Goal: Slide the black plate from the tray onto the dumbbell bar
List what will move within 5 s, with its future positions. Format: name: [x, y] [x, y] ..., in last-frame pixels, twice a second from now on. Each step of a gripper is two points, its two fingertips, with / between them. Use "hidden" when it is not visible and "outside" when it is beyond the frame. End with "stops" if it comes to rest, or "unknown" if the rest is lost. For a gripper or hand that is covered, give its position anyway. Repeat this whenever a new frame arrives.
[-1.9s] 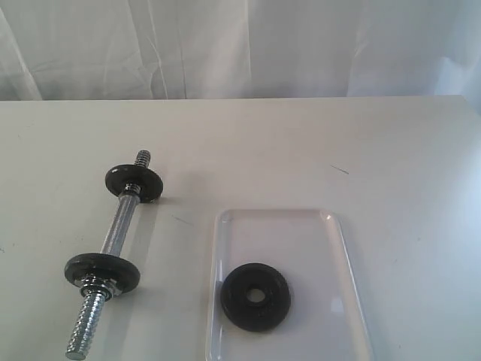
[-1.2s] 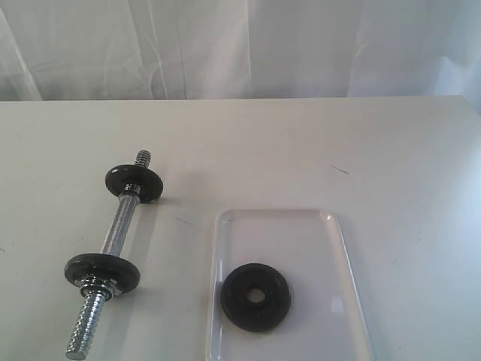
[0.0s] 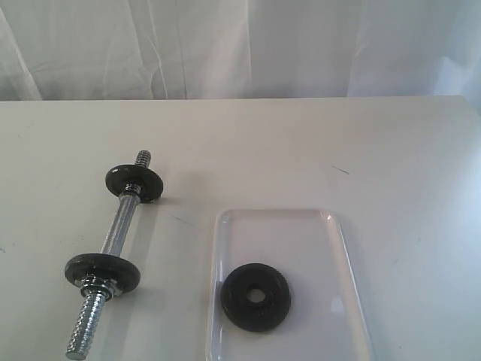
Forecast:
robot's left gripper: outside outside outside outside outside outside outside [46, 131]/[49, 131] [93, 180]/[96, 180] [95, 206]/[122, 198] [95, 213]/[129, 204]

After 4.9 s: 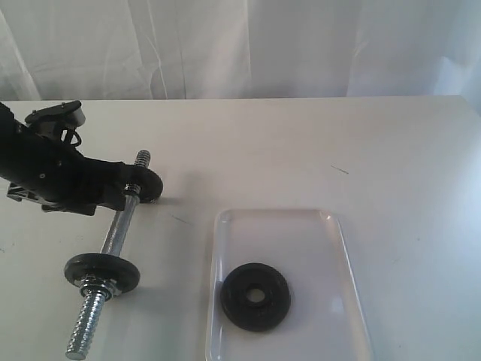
chrome dumbbell bar with plates: [113, 244] [113, 244] [113, 244] [113, 244] [113, 244] [113, 244] [112, 244] [110, 244] [107, 245] [107, 248] [109, 253]
robot's left gripper: [94, 209]/[128, 200] [104, 218]/[136, 207] [119, 224]/[149, 215] [118, 227]/[148, 219] [120, 226]/[150, 216] [120, 223]/[148, 214] [122, 225]/[148, 217] [122, 226]/[147, 217] [130, 226]/[148, 222] [134, 227]/[151, 228] [140, 237]/[154, 242]

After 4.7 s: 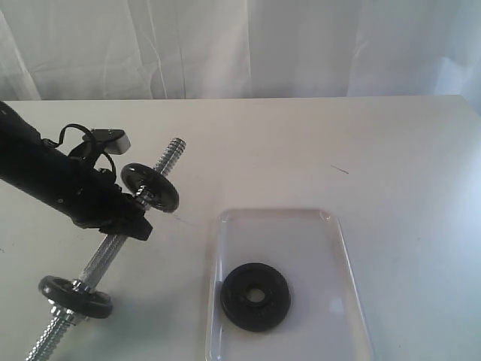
robot's left gripper: [137, 230]/[153, 232] [140, 237]/[154, 242] stops
robot's right gripper: outside outside outside outside outside [323, 199]/[323, 199] [264, 288]/[309, 244] [228, 294]/[276, 244] [231, 300]/[273, 240] [234, 327]/[275, 268] [234, 337]/[274, 279]

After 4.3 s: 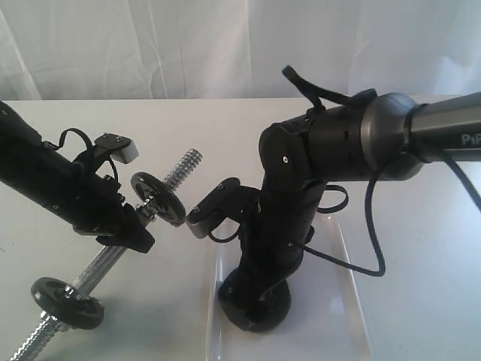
black weight plate: [256, 297] [257, 295] [259, 293] [260, 291] [263, 290] [273, 288] [286, 256] [277, 220] [261, 182] [255, 142] [246, 140]
robot's left gripper: [141, 238]/[154, 244] [141, 238]/[154, 244] [141, 238]/[154, 244] [141, 238]/[154, 244] [141, 238]/[154, 244] [141, 238]/[154, 244] [141, 238]/[154, 244] [141, 237]/[153, 244] [145, 241]/[155, 249] [154, 246]/[160, 257] [155, 245]/[161, 257]
robot's right gripper: [236, 324]/[276, 264] [235, 337]/[275, 279] [236, 336]/[278, 279] [244, 328]/[290, 275] [249, 332]/[293, 285] [259, 334]/[303, 285] [265, 290]/[313, 247] [255, 247]/[306, 223] [227, 184]/[268, 187] [225, 143]/[268, 153] [216, 139]/[256, 159]

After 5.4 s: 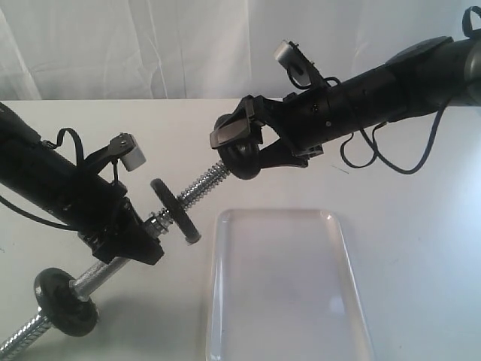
black weight plate: [238, 147] [230, 154] [235, 149] [237, 159] [234, 162] [227, 156] [235, 152] [240, 156] [240, 158] [234, 157] [230, 160]
robot's right gripper: [209, 143]/[250, 163] [204, 149]/[243, 169] [210, 140]/[245, 165] [212, 151]/[246, 175] [208, 155]/[242, 181] [203, 144]/[233, 177] [202, 143]/[233, 174] [219, 147]/[252, 179] [213, 150]/[247, 182] [213, 147]/[246, 180] [203, 150]/[237, 181]

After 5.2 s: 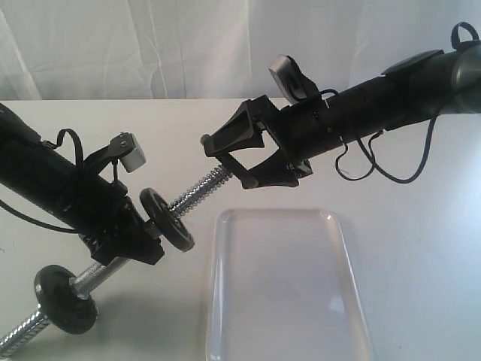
black weight plate: [228, 161] [229, 162] [229, 162] [229, 167] [228, 170] [224, 171] [221, 171] [212, 178] [190, 198] [175, 214] [168, 226]
chrome dumbbell bar with plates: [112, 262] [112, 262] [112, 262] [112, 262] [112, 262] [111, 262] [111, 262] [111, 261] [112, 262] [107, 264] [102, 269]
robot's left gripper: [156, 245]/[162, 257] [156, 244]/[162, 256] [156, 244]/[162, 256] [156, 245]/[161, 257] [156, 245]/[161, 257] [156, 246]/[161, 258] [156, 246]/[161, 258] [157, 245]/[162, 257] [158, 245]/[162, 258] [157, 243]/[162, 256] [143, 255]/[146, 270]
robot's right gripper: [202, 151]/[237, 182] [202, 151]/[237, 182] [203, 152]/[237, 183] [205, 160]/[240, 187] [204, 160]/[240, 188] [195, 164]/[232, 190] [193, 161]/[229, 190] [180, 167]/[217, 198] [156, 190]/[197, 216] [172, 170]/[211, 204] [220, 138]/[252, 181]

